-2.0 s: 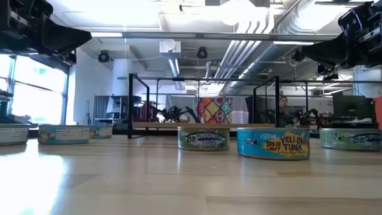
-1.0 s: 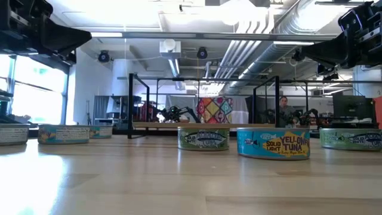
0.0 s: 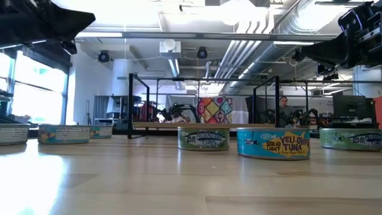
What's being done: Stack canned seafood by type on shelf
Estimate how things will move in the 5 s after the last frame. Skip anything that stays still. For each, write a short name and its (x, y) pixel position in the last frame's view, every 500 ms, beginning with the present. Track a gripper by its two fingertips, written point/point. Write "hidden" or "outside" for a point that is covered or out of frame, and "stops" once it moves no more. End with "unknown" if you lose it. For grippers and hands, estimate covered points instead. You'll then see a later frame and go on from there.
green tuna can: (204, 139) (204, 139) (204, 139) (205, 139) (207, 138) (191, 129) (180, 91) (178, 93) (173, 96) (175, 106) (170, 114)
robot's left gripper: (97, 19)/(97, 19) (121, 47)/(118, 47) (176, 57)/(168, 58) (209, 127)/(207, 137) (206, 146)/(206, 147) (192, 125)/(192, 126) (181, 78)/(181, 78) (183, 85)/(183, 85) (176, 91)/(176, 91) (187, 89)/(187, 89) (175, 111)/(175, 111)

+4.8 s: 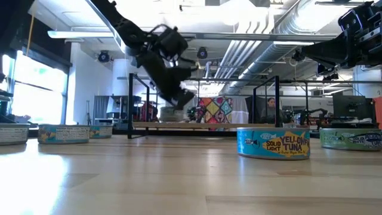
green tuna can: (172, 113) (166, 115) (161, 117) stops
teal and yellow tuna can: (64, 134) (64, 134) (64, 134) (64, 134) (64, 134) (64, 134) (64, 134) (64, 134) (65, 134) (67, 134) (72, 134)
robot's left gripper: (181, 108)/(181, 108) (172, 112)/(172, 112) (169, 113)/(169, 113) (167, 112)/(170, 115) (180, 84)/(184, 86) (176, 11)/(178, 12) outside (48, 44)/(45, 42) (61, 113)/(58, 116) (72, 125)/(66, 131) (72, 128)/(69, 130)

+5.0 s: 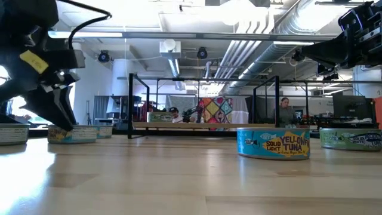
teal and yellow tuna can: (72, 134) (84, 129) (103, 112) (120, 133) (126, 136) (133, 137) (143, 137) (183, 97) (201, 93) (209, 95) (205, 106)
robot's left gripper: (72, 128)/(69, 130) (77, 113)/(77, 113) (96, 88)/(96, 88) (116, 120)/(116, 120) (124, 118)/(116, 124) (117, 138)/(112, 143) (133, 125)/(132, 125) (174, 88)/(174, 88) (197, 81)/(197, 81) (216, 96)/(216, 96) (209, 110)/(209, 110)

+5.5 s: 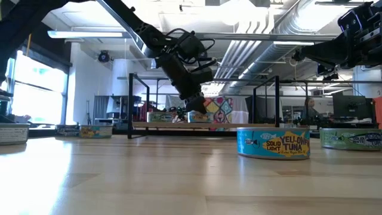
robot's left gripper: (204, 112)/(204, 112) (204, 110)/(204, 110) (203, 113)/(203, 113) (204, 113)/(205, 115) (201, 105)/(203, 109) (210, 62)/(211, 63) (156, 39)/(155, 40) (84, 58)/(84, 58) (63, 98)/(64, 98) (64, 111)/(65, 113) (60, 118)/(65, 123)

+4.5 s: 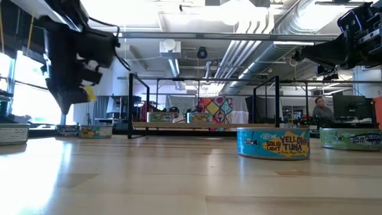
dark blue tuna can: (68, 131) (68, 131) (68, 131) (68, 131) (68, 131) (68, 131) (68, 129) (65, 127) (74, 127) (115, 127) (167, 133)
robot's left gripper: (64, 111)/(65, 113) (60, 118)/(65, 123) (69, 116)/(73, 120) (73, 116)/(78, 119) (78, 117)/(81, 120) (71, 129)/(72, 130) (71, 125)/(71, 125) (66, 117)/(66, 117) (55, 116)/(55, 116) (120, 108)/(120, 108) (170, 126)/(170, 126)

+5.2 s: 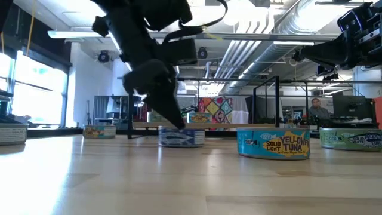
dark blue tuna can: (181, 137) (198, 131) (201, 135) (203, 137) (203, 137) (201, 137) (200, 137) (199, 137) (199, 137) (196, 137) (193, 136)
robot's left gripper: (183, 127)/(183, 127) (199, 118)/(199, 118) (206, 114)/(206, 114) (169, 113)/(166, 114) (167, 121)/(164, 123) (176, 132)/(174, 134) (183, 138)/(181, 141) (168, 142)/(165, 145) (169, 141)/(166, 144) (170, 140)/(168, 143) (171, 139)/(169, 142)
robot's right gripper: (301, 53)/(301, 53) (300, 48)/(300, 48) (289, 33)/(289, 33) (246, 78)/(244, 82) (234, 127)/(227, 127) (218, 145)/(216, 143) (211, 145)/(209, 143) (216, 140)/(216, 144) (222, 136)/(222, 138) (211, 140)/(212, 140) (204, 136)/(205, 134)

